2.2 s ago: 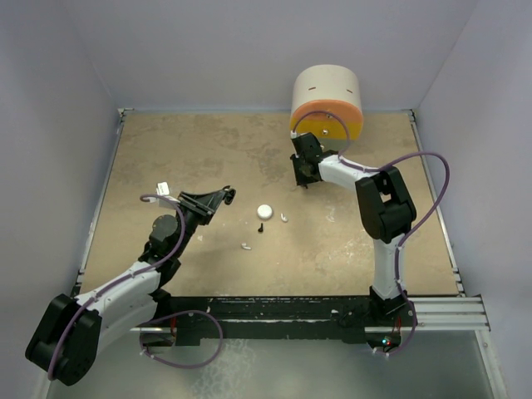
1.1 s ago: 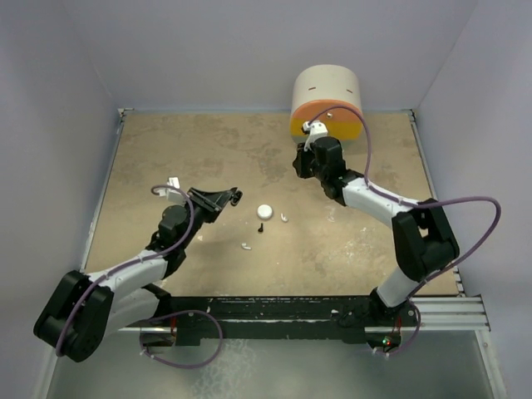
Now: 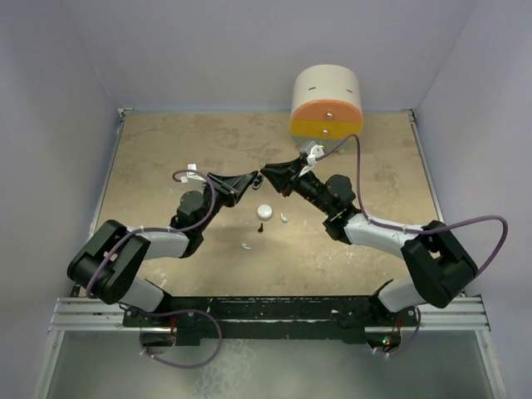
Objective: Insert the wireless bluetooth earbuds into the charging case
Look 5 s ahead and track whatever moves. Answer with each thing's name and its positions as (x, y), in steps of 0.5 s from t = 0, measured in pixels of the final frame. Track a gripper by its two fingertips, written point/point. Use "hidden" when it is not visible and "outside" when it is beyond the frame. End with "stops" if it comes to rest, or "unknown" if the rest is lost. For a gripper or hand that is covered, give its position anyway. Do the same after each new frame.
black charging case: (257, 180) (259, 179) (260, 179) (261, 179) (261, 179) (263, 178) (261, 177) (247, 178) (229, 184) (225, 191) (224, 192)
robot's left gripper: (251, 178)/(251, 175) (254, 175)/(254, 172) (256, 175)/(256, 172) (256, 176)/(256, 173) (256, 176)/(256, 173) (257, 176)/(256, 173) (255, 175)/(255, 172) (235, 173)/(235, 171) (220, 182)/(221, 180) (218, 189)/(219, 186) (218, 190)/(219, 187)
robot's right gripper: (262, 168)/(264, 166) (259, 173)/(262, 170) (258, 174)/(261, 172) (258, 175)/(261, 172) (259, 175)/(261, 173) (259, 177)/(262, 174) (266, 173)/(282, 160) (276, 179)/(297, 173) (262, 218)/(283, 210) (253, 233)/(268, 229) (252, 231)/(263, 228)

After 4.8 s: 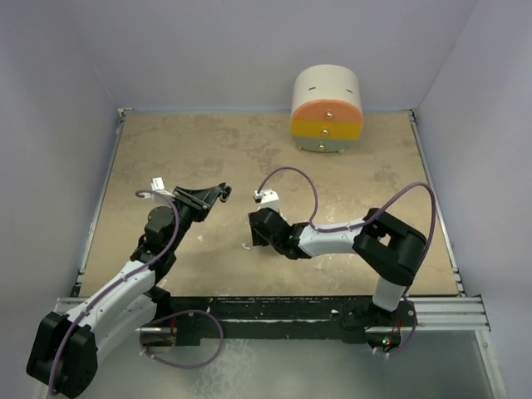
robot's right gripper: (253, 232)/(265, 229) (254, 228)/(259, 226) (262, 229)/(265, 228) (290, 207)/(291, 207) (308, 193)/(308, 193) (305, 195)/(307, 195) (299, 193)/(313, 194) (295, 197)/(310, 198) (287, 198)/(301, 199) (271, 201)/(286, 200) (272, 202)/(286, 201)

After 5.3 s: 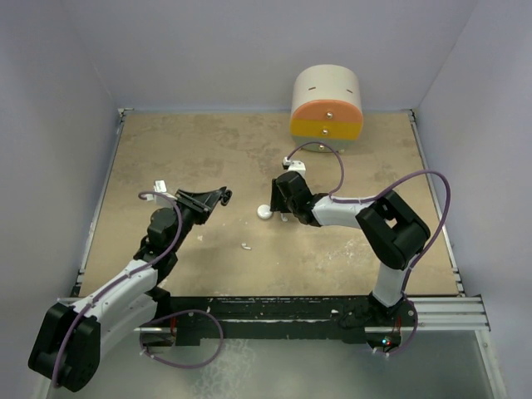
robot's right gripper: (272, 201)/(286, 201) (268, 197)/(283, 196) (265, 193)/(279, 192) (268, 193)/(283, 192) (276, 198)/(291, 197) (270, 201)/(284, 201) (265, 198)/(279, 198) (266, 197)/(281, 197) (272, 180)/(287, 177) (273, 177)/(286, 172) (274, 187)/(286, 181)

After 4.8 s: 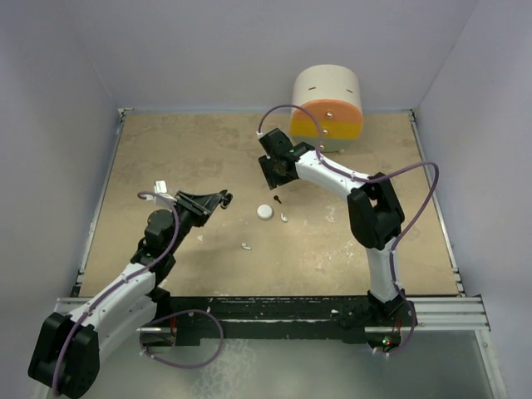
black charging case: (226, 199) (226, 199) (226, 199) (226, 199) (226, 199) (226, 200) (225, 200) (225, 199) (224, 200) (226, 200) (236, 192)
robot's left gripper: (219, 196)/(220, 194) (219, 196)/(220, 194) (219, 196)/(220, 194) (219, 196)/(220, 194) (219, 196)/(220, 194) (218, 197)/(220, 195) (218, 197)/(219, 195) (218, 197)/(219, 194) (217, 196)/(219, 194) (218, 198)/(219, 196) (230, 187)/(231, 185)
robot's right gripper: (274, 185)/(287, 179) (273, 191)/(286, 185) (274, 194)/(285, 188) (272, 195)/(283, 189) (273, 199)/(282, 193) (274, 198)/(281, 194) (274, 198)/(281, 194) (274, 198)/(279, 196) (274, 199)/(277, 197) (271, 190)/(274, 188) (271, 163)/(274, 162)

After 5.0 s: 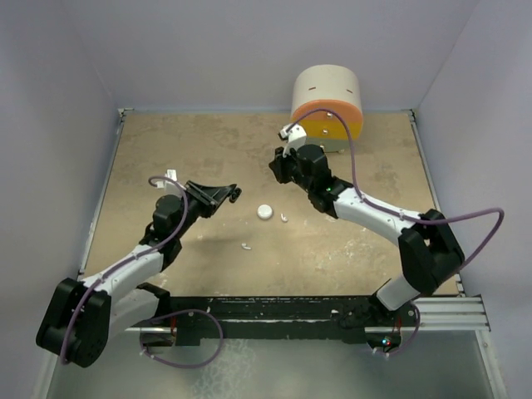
black charging case: (234, 194) (246, 182) (255, 175) (257, 173) (257, 174) (258, 175) (258, 174) (257, 170) (255, 160) (257, 166) (254, 171)
robot's left gripper: (228, 190)/(229, 187) (239, 179)/(239, 176) (251, 171)/(251, 169) (252, 168)/(252, 165) (252, 170)/(252, 167) (253, 172)/(253, 169) (252, 170)/(252, 167) (247, 167)/(247, 164) (246, 157)/(245, 153) (249, 165)/(248, 161) (248, 172)/(247, 168)
robot's right gripper: (270, 163)/(273, 162) (267, 155)/(270, 153) (257, 163)/(260, 161) (257, 165)/(260, 163) (259, 166)/(262, 164) (259, 167)/(262, 166) (255, 169)/(267, 162) (271, 161)/(293, 157) (255, 196)/(282, 188) (249, 178)/(276, 171) (254, 175)/(283, 170)

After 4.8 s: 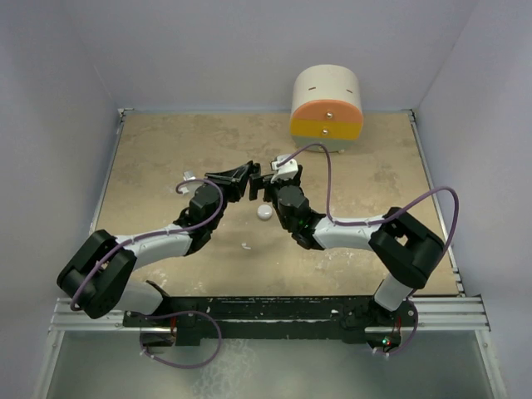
black charging case: (255, 170) (252, 174) (242, 178) (238, 177) stops
robot's left gripper: (248, 169)/(247, 166) (247, 176)/(247, 173) (232, 184)/(233, 181) (233, 178)/(234, 175) (225, 179)/(231, 169) (202, 170)/(208, 159) (187, 183)/(195, 171) (190, 193)/(198, 181) (195, 198)/(203, 187) (201, 204)/(208, 194) (201, 205)/(209, 195)
robot's right gripper: (251, 175)/(280, 169) (267, 175)/(296, 172) (263, 191)/(291, 187) (256, 205)/(282, 198) (252, 219)/(276, 211) (247, 218)/(270, 210) (223, 229)/(246, 219) (234, 226)/(259, 218) (234, 222)/(257, 212) (238, 219)/(256, 212) (233, 227)/(250, 218)

